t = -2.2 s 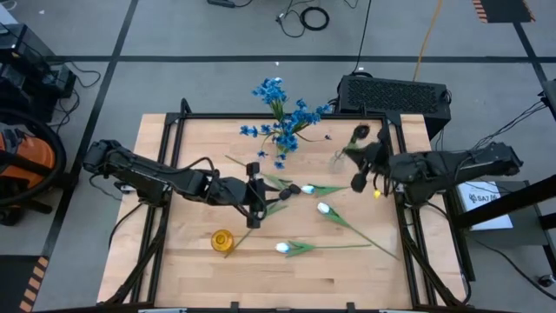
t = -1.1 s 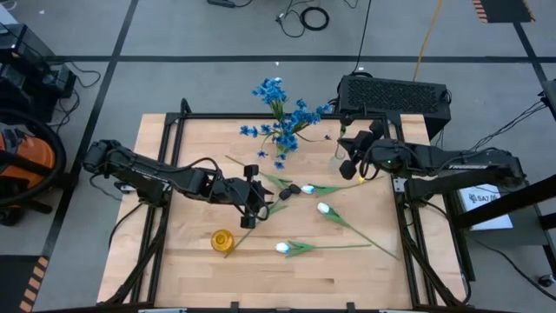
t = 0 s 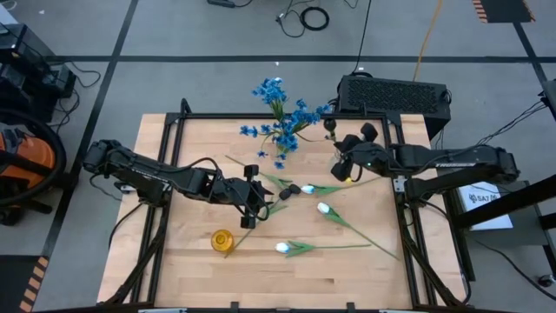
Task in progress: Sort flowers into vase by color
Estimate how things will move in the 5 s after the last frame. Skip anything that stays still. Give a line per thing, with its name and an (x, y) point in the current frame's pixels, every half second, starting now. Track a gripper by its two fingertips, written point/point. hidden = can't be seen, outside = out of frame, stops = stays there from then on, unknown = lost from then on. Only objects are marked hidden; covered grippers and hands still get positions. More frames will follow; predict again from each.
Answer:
robot's left gripper: (273, 194)/(272, 201) (273, 194)/(272, 201) (273, 194)/(272, 201) (271, 217)/(271, 225) (272, 226)/(273, 233) (265, 216)/(267, 222) (264, 219)/(266, 226) (263, 218)/(265, 224) (259, 214)/(261, 221) (254, 213)/(257, 219) (254, 215)/(257, 221)
robot's right gripper: (335, 144)/(335, 144) (334, 149)/(337, 145) (340, 153)/(346, 145) (346, 155)/(353, 146) (346, 155)/(353, 145) (346, 155)/(353, 146) (347, 161)/(353, 151) stops

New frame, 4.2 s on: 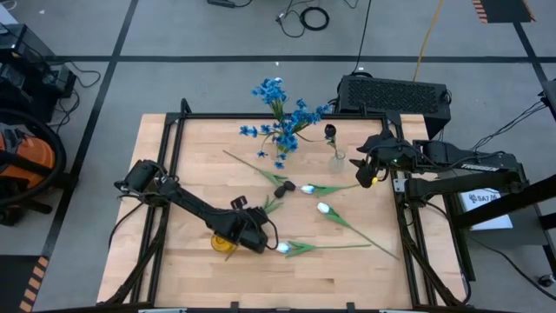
black tulip: (256, 221) (256, 221) (256, 221) (258, 220) (278, 219) (303, 208) (314, 196) (320, 189) (325, 181) (328, 182) (332, 180)
amber glass vase: (222, 241) (222, 241) (222, 241) (218, 236) (211, 229) stops
robot's left gripper: (257, 214)/(260, 220) (254, 213)/(257, 219) (253, 218)/(256, 224) (255, 219)/(255, 219) (270, 216)/(270, 217) (298, 217)/(298, 217) (312, 190)/(312, 190) (313, 190)/(313, 190) (313, 188)/(313, 188) (312, 188)/(312, 189) (278, 189)/(278, 195)
robot's right gripper: (350, 160)/(357, 150) (351, 160)/(357, 151) (351, 161)/(357, 151) (351, 161)/(357, 151) (350, 160)/(357, 150) (354, 156)/(358, 145) (342, 184)/(339, 168) (320, 195)/(317, 179) (315, 196)/(312, 181) (313, 188)/(313, 187) (328, 178)/(327, 178)

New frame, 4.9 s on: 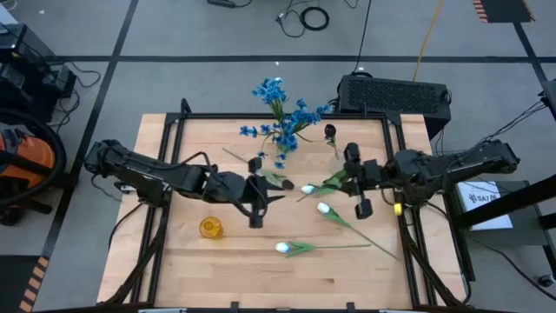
black tulip: (330, 183) (340, 166) (350, 149) (361, 132) (355, 137) (351, 147) stops
robot's left gripper: (284, 188)/(284, 194) (258, 192)/(259, 197) (260, 179)/(260, 184) (258, 177)/(258, 182) (260, 176)/(260, 181) (265, 182)/(264, 186) (261, 177)/(261, 180) (255, 169)/(256, 173) (255, 162)/(255, 171) (258, 166)/(257, 172) (256, 172)/(256, 173)
robot's right gripper: (323, 184)/(323, 184) (351, 154)/(351, 154) (364, 134)/(364, 133) (358, 132)/(358, 132) (352, 137)/(353, 136) (347, 145)/(353, 139) (351, 151)/(360, 141) (353, 148)/(362, 137) stops

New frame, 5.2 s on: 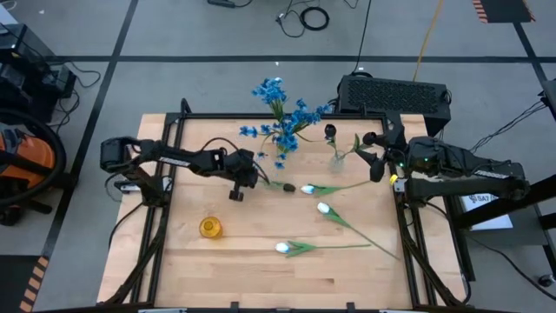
black tulip: (260, 181) (267, 196) (274, 211) (289, 206) (308, 193) (318, 195) (320, 195) (321, 194) (318, 187) (332, 177) (334, 159)
robot's left gripper: (255, 180)/(255, 181) (259, 199)/(259, 199) (274, 209)/(274, 210) (280, 204)/(279, 205) (306, 191)/(306, 192) (312, 192)/(312, 193) (312, 194)/(312, 195) (313, 193)/(312, 196) (313, 187)/(312, 200) (295, 168)/(299, 187) (291, 172)/(294, 192)
robot's right gripper: (355, 150)/(362, 138) (356, 146)/(365, 131) (356, 152)/(362, 135) (356, 169)/(358, 148) (332, 189)/(333, 165) (312, 200)/(313, 176) (310, 201)/(310, 185) (309, 195)/(309, 192) (309, 192)/(309, 191) (328, 176)/(328, 176) (336, 152)/(336, 152)

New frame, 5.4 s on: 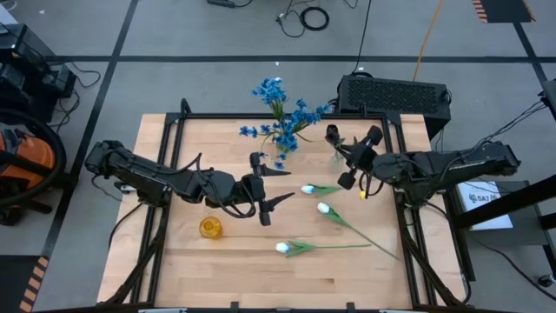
black tulip: (336, 145) (336, 144) (343, 136) (341, 131) (341, 134) (344, 141) (346, 148) (350, 147) (354, 144) stops
robot's right gripper: (335, 146)/(336, 146) (335, 144)/(335, 143) (341, 134)/(341, 133) (340, 131)/(341, 131) (341, 128)/(342, 127) (356, 127)/(357, 126) (344, 148)/(345, 148) (352, 146)/(353, 146) (355, 141)/(356, 141) stops

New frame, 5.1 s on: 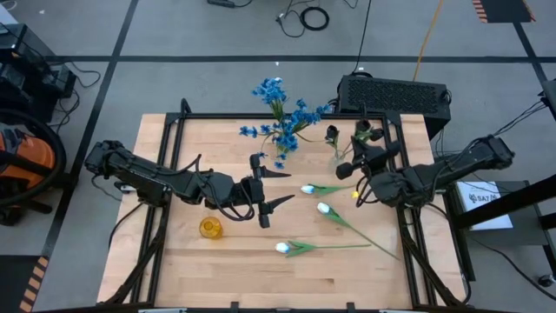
black tulip: (354, 141) (349, 140) (338, 147) stops
white tulip: (354, 229) (354, 229) (354, 229) (354, 229) (354, 229) (354, 229) (354, 229) (354, 229) (351, 228) (341, 215) (335, 199)
robot's left gripper: (291, 175)/(294, 195) (291, 176)/(294, 195) (291, 176)/(294, 195) (291, 176)/(294, 196) (291, 176)/(294, 196) (289, 187)/(290, 207) (284, 205)/(283, 224) (268, 234)/(266, 252) (268, 233)/(267, 251) (281, 234)/(280, 252) (299, 211)/(299, 230)
robot's right gripper: (353, 137)/(353, 136) (348, 136)/(349, 136) (334, 142)/(339, 140) (338, 149)/(347, 143) (338, 163)/(347, 153) (347, 204)/(348, 193) (354, 226)/(356, 215) (349, 231)/(351, 220) (350, 228)/(350, 227) (333, 217)/(333, 217) (328, 201)/(328, 201)

